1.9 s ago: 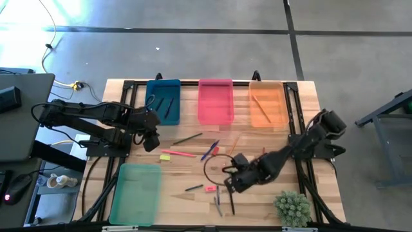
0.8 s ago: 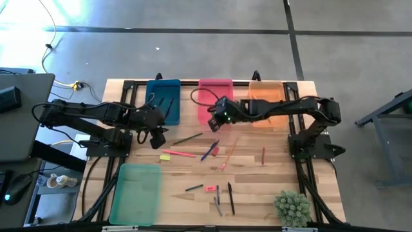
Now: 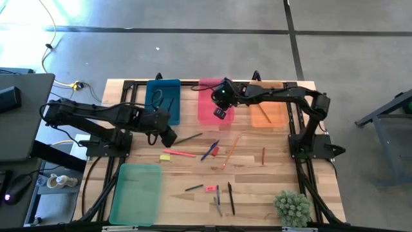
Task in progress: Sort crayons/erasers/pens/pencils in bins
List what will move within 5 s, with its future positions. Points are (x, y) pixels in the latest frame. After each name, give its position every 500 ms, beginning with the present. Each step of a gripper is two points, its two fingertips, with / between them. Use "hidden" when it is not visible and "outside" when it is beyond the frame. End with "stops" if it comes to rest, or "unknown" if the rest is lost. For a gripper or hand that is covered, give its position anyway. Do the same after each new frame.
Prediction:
robot's left gripper: (171, 128)/(174, 131) (175, 135)/(178, 139) (177, 152)/(179, 156) (177, 156)/(178, 161) (177, 156)/(178, 161) (179, 156)/(180, 161) (186, 168)/(187, 172) (195, 176)/(195, 181) (191, 179)/(192, 184) (191, 185)/(192, 191) (192, 184)/(193, 189)
robot's right gripper: (216, 104)/(217, 103) (216, 110)/(217, 108) (218, 112)/(219, 110) (218, 111)/(221, 106) (224, 103)/(226, 99) (229, 102)/(232, 98) (231, 109)/(234, 106) (231, 124)/(235, 120) (235, 126)/(238, 122) stops

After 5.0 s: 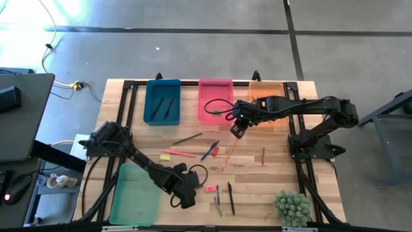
dark green crayon: (194, 188) (194, 187) (194, 187) (193, 184) (189, 179) hidden hidden (142, 186) stops
robot's left gripper: (192, 184)/(193, 189) (191, 181)/(192, 184) (191, 183)/(191, 183) (191, 182)/(191, 183) (185, 176)/(185, 177) (158, 171)/(158, 172) (142, 182)/(142, 182) (141, 187)/(141, 187) (138, 189)/(139, 190) (137, 188)/(140, 192) (138, 180)/(142, 185)
robot's right gripper: (236, 124)/(239, 120) (238, 125)/(241, 120) (244, 122)/(247, 118) (247, 120)/(250, 115) (247, 119)/(250, 115) (247, 120)/(250, 115) (246, 121)/(250, 117) (246, 127)/(250, 123) (250, 142)/(254, 138) (256, 149)/(261, 147) (259, 149)/(265, 148)

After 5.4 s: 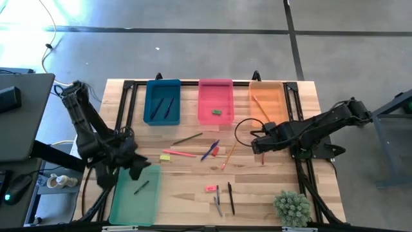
robot's left gripper: (148, 159)/(151, 163) (154, 135)/(157, 139) (154, 124)/(158, 128) (153, 123)/(158, 127) stops
robot's right gripper: (264, 146)/(270, 145) (262, 140)/(267, 138) (239, 135)/(241, 130) (231, 134)/(231, 128) (233, 148)/(230, 143) (231, 155)/(228, 150) (231, 157)/(228, 153) (232, 158)/(229, 154) (231, 156)/(231, 156) (232, 157)/(232, 157) (232, 154)/(232, 153)

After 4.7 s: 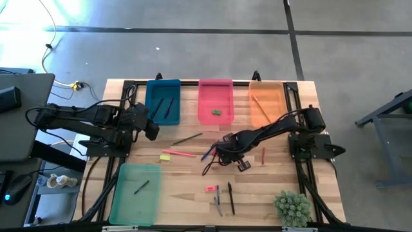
orange pencil: hidden hidden hidden hidden (268, 95) (270, 103) (272, 105) (273, 107) stops
robot's left gripper: (153, 121)/(158, 125) (153, 121)/(158, 125) (153, 121)/(158, 125) (153, 121)/(158, 125) (153, 120)/(158, 123) (153, 119)/(158, 122) (166, 120)/(170, 124) (179, 127)/(183, 132) (185, 136)/(189, 141) (181, 136)/(184, 142) (172, 151)/(172, 158)
robot's right gripper: (233, 157)/(233, 156) (232, 150)/(232, 150) (234, 122)/(234, 122) (251, 91)/(251, 90) (260, 89)/(260, 89) (266, 99)/(266, 99) (269, 102)/(269, 102) (268, 104)/(270, 102) (265, 102)/(268, 100) (260, 99)/(263, 97) (254, 109)/(257, 107)

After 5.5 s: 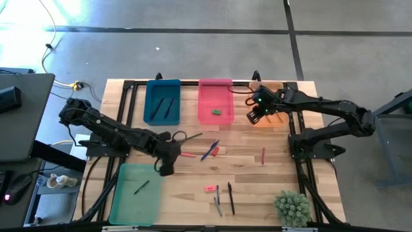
yellow eraser: hidden (165, 157) (165, 157) (165, 157) (165, 157) hidden hidden hidden hidden hidden (187, 151)
robot's left gripper: (175, 154)/(175, 161) (186, 141)/(188, 147) (172, 149)/(176, 153) (167, 153)/(170, 159) (165, 153)/(167, 159) (163, 157)/(165, 163) (164, 154)/(166, 160) (164, 153)/(165, 159) (164, 157)/(165, 161) (166, 158)/(166, 160) (180, 156)/(180, 158)

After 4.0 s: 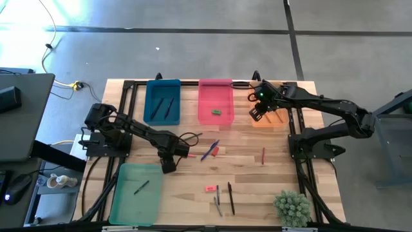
yellow eraser: hidden hidden (187, 151) (201, 134) (206, 112) (209, 107) stops
robot's left gripper: (164, 157)/(165, 161) (166, 158)/(166, 160) (180, 156)/(180, 158) (205, 134)/(206, 135) (206, 109)/(207, 110) (207, 108)/(209, 109) (204, 106)/(208, 108) (204, 97)/(209, 101) (186, 98)/(190, 103) (172, 118)/(176, 123) (161, 125)/(164, 130)
robot's right gripper: (256, 108)/(259, 105) (256, 108)/(259, 105) (256, 108)/(259, 105) (256, 108)/(259, 106) (250, 103)/(253, 100) (252, 95)/(254, 92) (252, 95)/(254, 93) (252, 98)/(254, 96) (241, 106)/(243, 103) (230, 104)/(232, 100) (227, 121)/(226, 117)

